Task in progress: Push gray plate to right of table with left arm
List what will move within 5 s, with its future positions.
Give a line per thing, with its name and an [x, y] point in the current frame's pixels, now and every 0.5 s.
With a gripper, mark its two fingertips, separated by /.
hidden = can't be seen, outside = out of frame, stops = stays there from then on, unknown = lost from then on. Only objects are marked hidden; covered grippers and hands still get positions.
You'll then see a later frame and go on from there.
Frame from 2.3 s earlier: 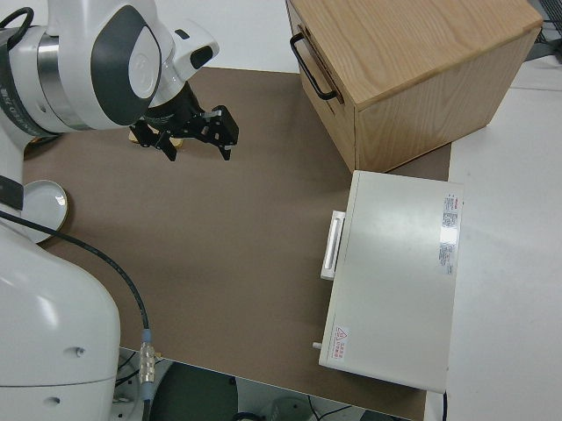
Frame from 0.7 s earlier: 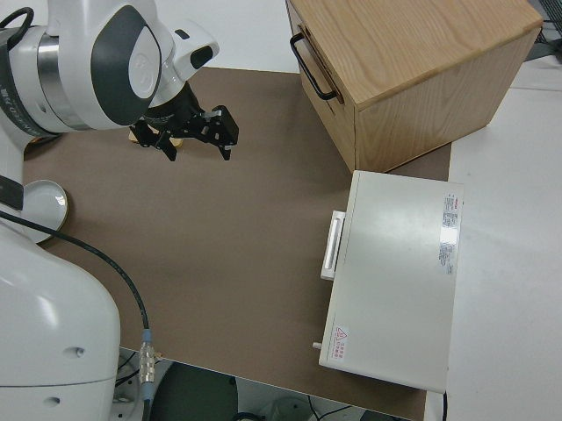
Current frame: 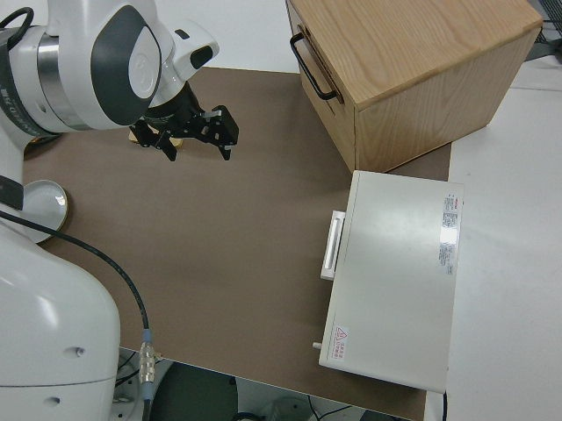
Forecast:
gray plate: [36, 212] [36, 211] [36, 210] [37, 208] [39, 205] [42, 202] [51, 203] [63, 204] [87, 207] [111, 210] [133, 214]
left gripper: [12, 209]/[7, 211] [12, 209]/[7, 211] [12, 209]/[8, 211] [12, 207]/[9, 210] [15, 203]/[11, 206] [18, 200]/[15, 203] [27, 201]/[24, 205] [39, 203]/[36, 207] [62, 207]/[59, 211] [85, 212]/[82, 216] [107, 217]/[104, 221]

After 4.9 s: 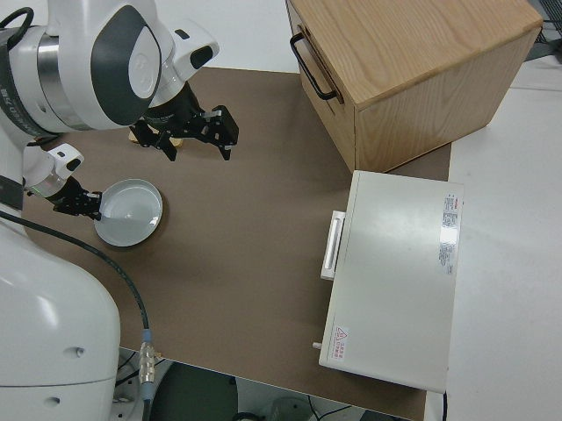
gray plate: [128, 212] [146, 218] [164, 223] [181, 228] [195, 235] [204, 237] stops
left gripper: [102, 215]/[99, 219] [119, 222]/[116, 226] [137, 229]/[134, 234] [154, 236]/[150, 241] [166, 243]/[163, 248] [175, 246]/[172, 251] [180, 244]/[170, 250] [186, 240]/[158, 250] [160, 225]/[123, 234] [108, 200]/[67, 207] outside

